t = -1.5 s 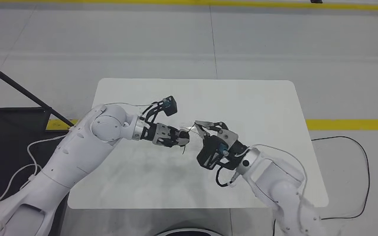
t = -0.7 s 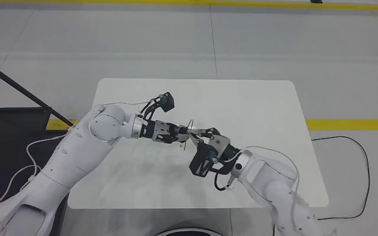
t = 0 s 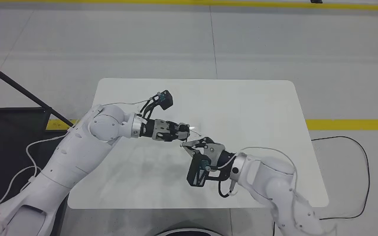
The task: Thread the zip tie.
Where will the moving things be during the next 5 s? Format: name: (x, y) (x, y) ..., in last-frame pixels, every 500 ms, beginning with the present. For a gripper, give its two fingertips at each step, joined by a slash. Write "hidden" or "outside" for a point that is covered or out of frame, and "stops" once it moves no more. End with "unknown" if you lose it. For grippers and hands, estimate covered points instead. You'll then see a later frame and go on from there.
black zip tie: (186, 137) (186, 136) (186, 135) (187, 134) (186, 130) (185, 124) (185, 124) (184, 127) (184, 128) (183, 129) (183, 134)
robot's left gripper: (190, 134)/(190, 134) (190, 134)/(190, 134) (191, 136)/(191, 136) (191, 136)/(191, 136) (190, 130)/(190, 130) (189, 122)/(189, 122) (190, 123)/(190, 124) (189, 127)/(189, 127) (189, 127)/(189, 127) (188, 127)/(188, 127) (179, 113)/(183, 142)
robot's right gripper: (182, 144)/(182, 144) (182, 146)/(182, 145) (191, 125)/(191, 125) (189, 127)/(189, 126) (183, 143)/(193, 123) (193, 170)/(212, 129) (186, 165)/(206, 128) (181, 150)/(192, 129) (182, 141)/(187, 133) (185, 137)/(185, 137) (190, 132)/(190, 132)

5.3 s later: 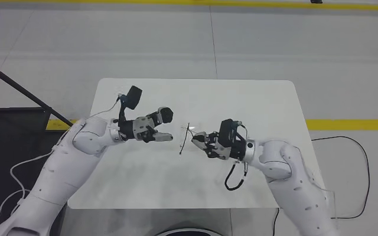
black zip tie: (187, 136) (184, 140) (182, 140) (181, 141) (181, 140) (182, 141) (183, 142) (184, 148) (183, 161) (190, 145) (193, 134)
robot's left gripper: (171, 111)/(171, 139) (172, 113)/(165, 136) (180, 121)/(174, 138) (186, 125)/(183, 132) (186, 126)/(184, 130) (185, 128)/(185, 128) (179, 122)/(179, 122) (176, 120)/(176, 120) (175, 119)/(174, 120) (173, 114)/(169, 119) (164, 105)/(156, 114)
robot's right gripper: (191, 140)/(191, 140) (191, 146)/(191, 146) (188, 149)/(188, 149) (187, 148)/(188, 148) (188, 148)/(188, 147) (189, 148)/(189, 148) (190, 161)/(190, 160) (193, 174)/(192, 174) (194, 181)/(194, 180) (203, 163)/(203, 162) (204, 145)/(204, 145)

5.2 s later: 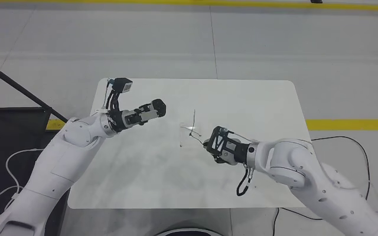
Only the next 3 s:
robot's left gripper: (164, 105)/(156, 114) (159, 98)/(151, 104) (151, 95)/(141, 99) stops
robot's right gripper: (203, 146)/(203, 146) (209, 149)/(209, 148) (208, 147)/(208, 147) (204, 145)/(204, 145) (200, 147)/(203, 141) (190, 149)/(202, 130) (187, 148)/(212, 117)

